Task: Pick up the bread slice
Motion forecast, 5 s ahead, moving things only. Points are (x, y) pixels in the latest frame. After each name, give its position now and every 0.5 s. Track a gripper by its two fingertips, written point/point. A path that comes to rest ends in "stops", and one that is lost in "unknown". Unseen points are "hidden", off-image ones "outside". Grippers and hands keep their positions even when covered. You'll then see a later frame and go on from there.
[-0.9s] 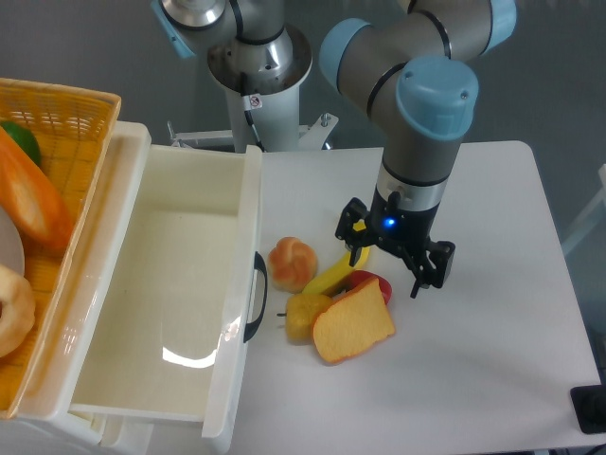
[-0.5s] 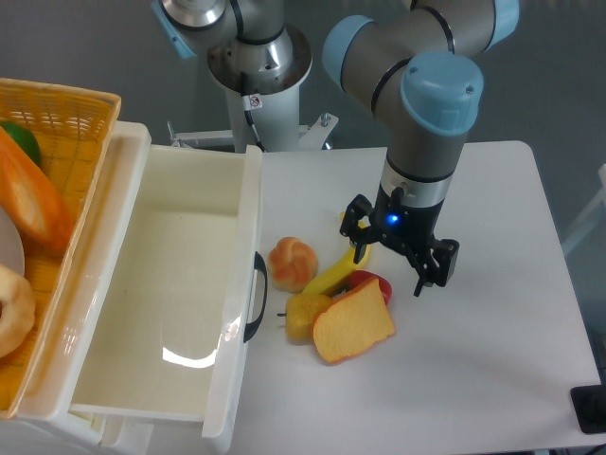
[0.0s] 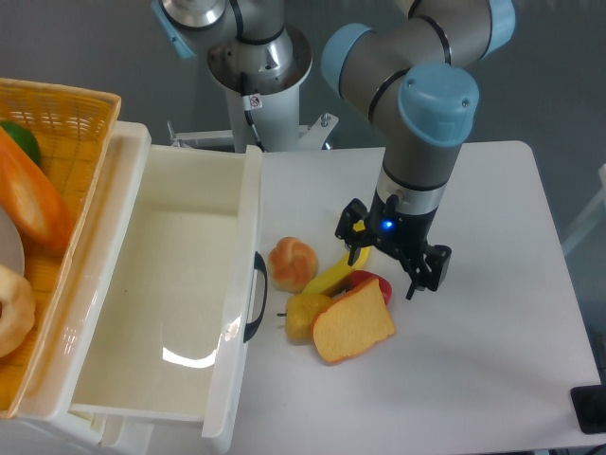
bread slice: (353, 322) (353, 322) (353, 322) (353, 322) (353, 322) (353, 322) (353, 324) (358, 333) (358, 336) (350, 339) (343, 324)
gripper: (411, 293)/(357, 262) (400, 304)/(349, 273) (393, 316)/(348, 280) (378, 321)/(339, 284) (370, 331)/(338, 289) (364, 326)/(335, 284) (362, 323)/(339, 290) (354, 311)/(350, 305) (354, 309)/(354, 309) (350, 312)/(350, 312) (352, 302)/(352, 302)

